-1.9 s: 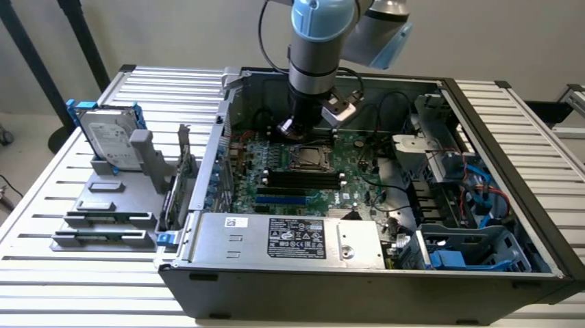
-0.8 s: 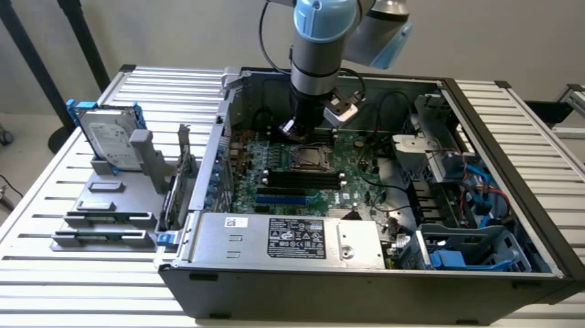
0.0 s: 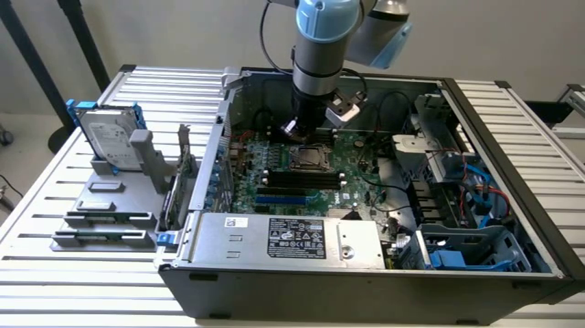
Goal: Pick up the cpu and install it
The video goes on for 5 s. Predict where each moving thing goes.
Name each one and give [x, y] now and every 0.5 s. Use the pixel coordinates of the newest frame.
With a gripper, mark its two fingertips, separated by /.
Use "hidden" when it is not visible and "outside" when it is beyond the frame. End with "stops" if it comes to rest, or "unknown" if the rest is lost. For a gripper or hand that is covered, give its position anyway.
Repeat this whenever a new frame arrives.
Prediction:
gripper: [305, 145]/[306, 145] [306, 145]/[306, 145] [307, 145]/[307, 145] [308, 145]/[308, 145] [309, 146]/[309, 146] [310, 146]/[310, 146] [311, 146]/[312, 146] [313, 146]/[313, 146] [315, 146]/[315, 146] stops

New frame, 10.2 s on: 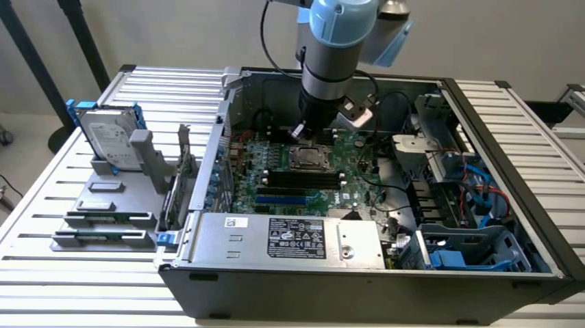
gripper: [311, 146]/[311, 146] [309, 146]/[309, 146] [308, 145]/[308, 145] [307, 146]/[307, 146] [306, 148]/[306, 148] [305, 150]/[305, 150] [304, 152]/[304, 152] [303, 153]/[303, 153] [302, 154]/[302, 154] [300, 157]/[300, 157] [297, 157]/[297, 157]

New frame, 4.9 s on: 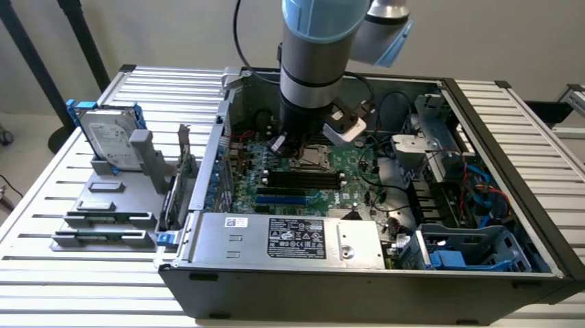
gripper: [297, 157]/[297, 157] [295, 158]/[295, 158] [295, 159]/[295, 159] [294, 159]/[295, 159] [294, 159]/[294, 158] [293, 160]/[293, 160] [291, 161]/[291, 160] [289, 161]/[290, 161] [288, 163]/[289, 162] stops

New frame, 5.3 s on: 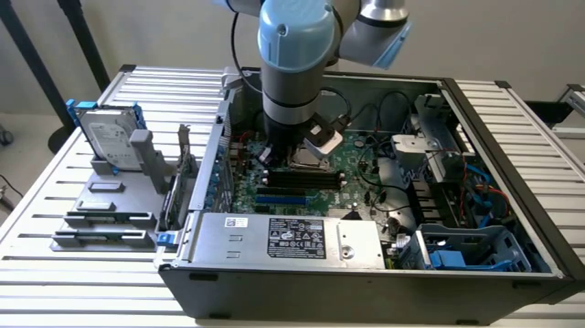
gripper: [286, 166]/[286, 165] [285, 166]/[285, 166] [285, 166]/[285, 166] [285, 167]/[285, 167] [285, 168]/[285, 168] [284, 168]/[285, 168] [284, 168]/[285, 168] [284, 170]/[285, 169] [284, 167]/[285, 167] [285, 158]/[285, 158] [284, 152]/[284, 152]

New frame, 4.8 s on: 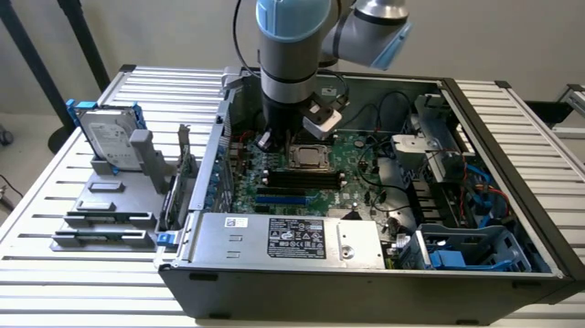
gripper: [285, 154]/[285, 154] [284, 149]/[284, 149] [283, 146]/[283, 145] [282, 144]/[282, 144] [281, 143]/[281, 143] stops

